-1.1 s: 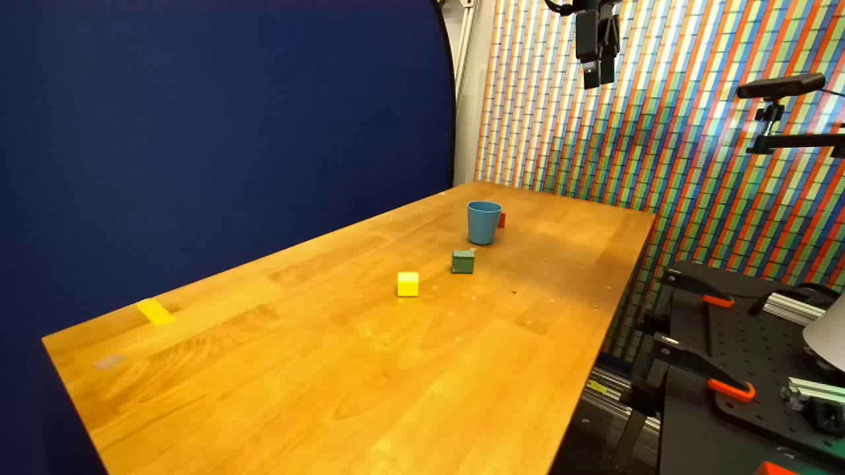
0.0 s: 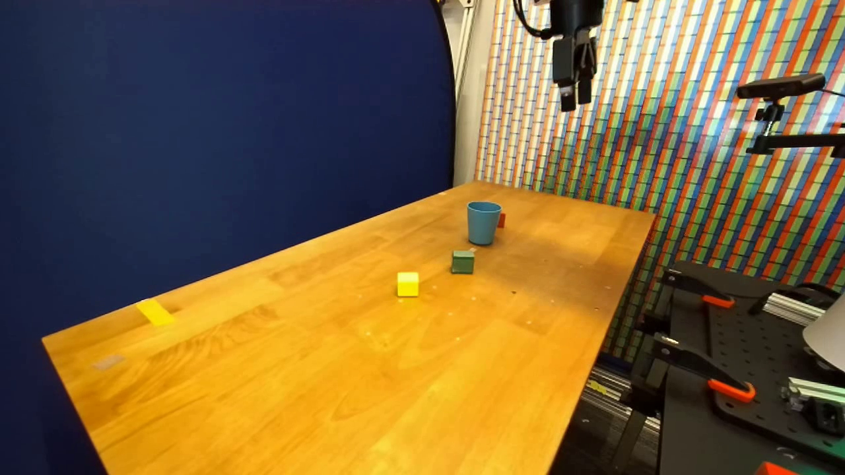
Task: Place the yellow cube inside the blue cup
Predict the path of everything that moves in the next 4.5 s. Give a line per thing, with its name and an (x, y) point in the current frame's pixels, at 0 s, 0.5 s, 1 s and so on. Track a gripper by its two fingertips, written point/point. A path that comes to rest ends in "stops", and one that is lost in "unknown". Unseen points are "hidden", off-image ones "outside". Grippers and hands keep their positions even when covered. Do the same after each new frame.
yellow cube: (408, 284) (408, 284) (408, 284) (408, 284) (408, 284) (405, 287) (416, 258) (442, 200) hidden hidden
gripper: (584, 103)/(570, 111) (511, 195)/(503, 212) (467, 238)/(460, 259) (446, 259)/(441, 280) (429, 281)/(426, 304) (413, 288)/(410, 307) (411, 284)/(409, 293) (444, 209)/(439, 216) (478, 187)/(471, 193) (497, 191)/(484, 201)

